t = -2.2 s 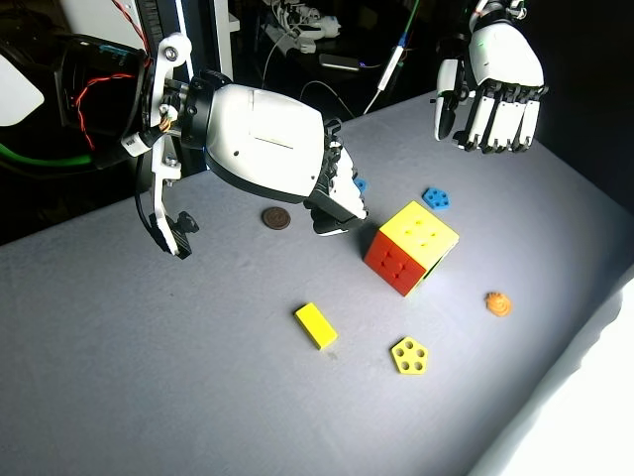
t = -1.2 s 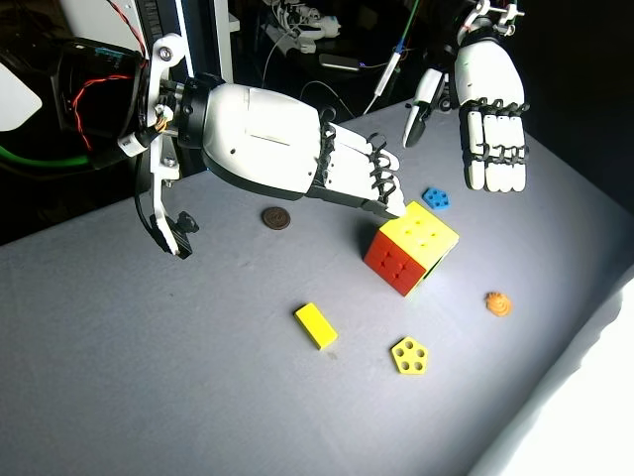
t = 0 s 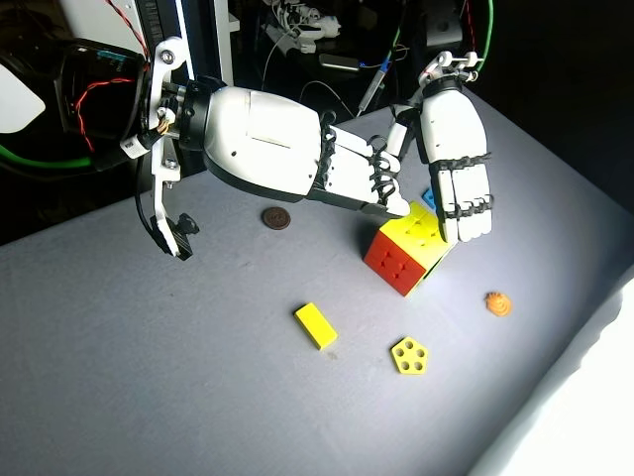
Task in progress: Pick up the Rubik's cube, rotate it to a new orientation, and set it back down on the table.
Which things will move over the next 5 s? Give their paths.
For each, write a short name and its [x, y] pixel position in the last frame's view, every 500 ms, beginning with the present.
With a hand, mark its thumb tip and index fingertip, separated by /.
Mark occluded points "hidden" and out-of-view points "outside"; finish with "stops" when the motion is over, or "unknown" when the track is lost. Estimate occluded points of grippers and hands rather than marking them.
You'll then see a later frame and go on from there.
Rubik's cube: [411, 248] [411, 248] [411, 248] [411, 248] [411, 248] [411, 248] [411, 247] [410, 247] [409, 246] [408, 231] [408, 217]
left robot hand: [314, 156]/[398, 168] [314, 157]/[398, 169] [317, 161]/[399, 169] [319, 164]/[397, 173] [320, 164]/[397, 171] [321, 164]/[396, 169] [321, 164]/[396, 169] [321, 164]/[396, 169] [321, 164]/[396, 169] [321, 169]/[396, 174] [325, 176]/[395, 180]
right robot hand: [386, 185]/[451, 242] [398, 197]/[464, 256] [400, 205]/[467, 261] [395, 209]/[460, 271] [395, 210]/[460, 274] [394, 212]/[461, 277] [394, 212]/[457, 276] [394, 211]/[449, 271] [393, 210]/[441, 267] [392, 194]/[442, 255] [391, 179]/[445, 244]

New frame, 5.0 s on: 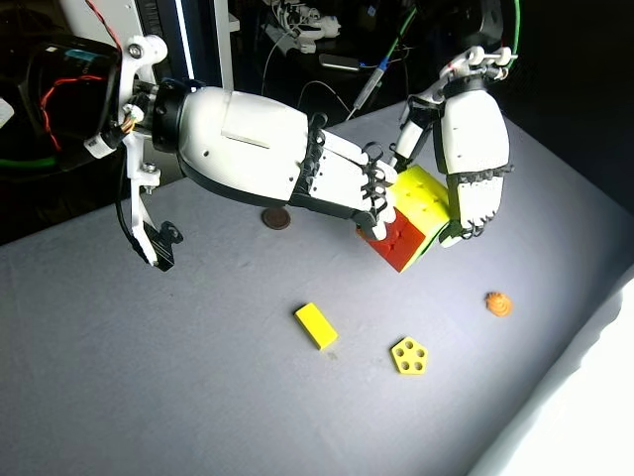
Rubik's cube: [407, 218] [416, 208] [421, 204] [421, 203] [420, 202] [422, 202] [423, 201] [426, 201] [431, 200] [433, 201] [436, 202]
left robot hand: [322, 175]/[395, 179] [349, 187]/[393, 184] [375, 183]/[408, 167] [377, 188]/[405, 171] [379, 193]/[399, 176] [381, 195]/[400, 179] [381, 205]/[384, 182] [386, 205]/[389, 183] [392, 206]/[392, 187] [396, 205]/[393, 194] [398, 204]/[392, 202]
right robot hand: [390, 179]/[444, 245] [394, 173]/[455, 235] [400, 167]/[460, 230] [399, 167]/[460, 230] [395, 166]/[457, 230] [397, 167]/[460, 229] [396, 173]/[460, 230] [399, 173]/[463, 229] [402, 174]/[467, 229] [405, 174]/[472, 229] [407, 174]/[476, 228]

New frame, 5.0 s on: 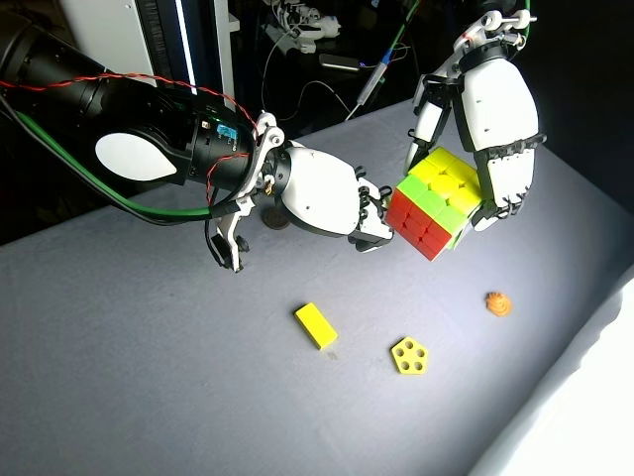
Rubik's cube: [436, 202] [433, 202] [427, 201] [414, 212] [400, 223] [388, 229] [379, 233] stops
left robot hand: [398, 204]/[392, 203] [376, 203]/[384, 209] [329, 194]/[352, 202] [297, 199]/[342, 216] [289, 202]/[352, 220] [298, 198]/[365, 208] [293, 200]/[357, 213] [289, 202]/[353, 216] [287, 202]/[350, 218] [287, 202]/[350, 217] [286, 202]/[343, 217]
right robot hand: [407, 174]/[477, 228] [405, 173]/[473, 228] [401, 171]/[469, 229] [389, 181]/[453, 238] [378, 192]/[437, 246] [369, 197]/[421, 252] [362, 201]/[410, 256] [360, 203]/[415, 260] [353, 204]/[424, 264] [349, 198]/[432, 259] [371, 183]/[450, 242]

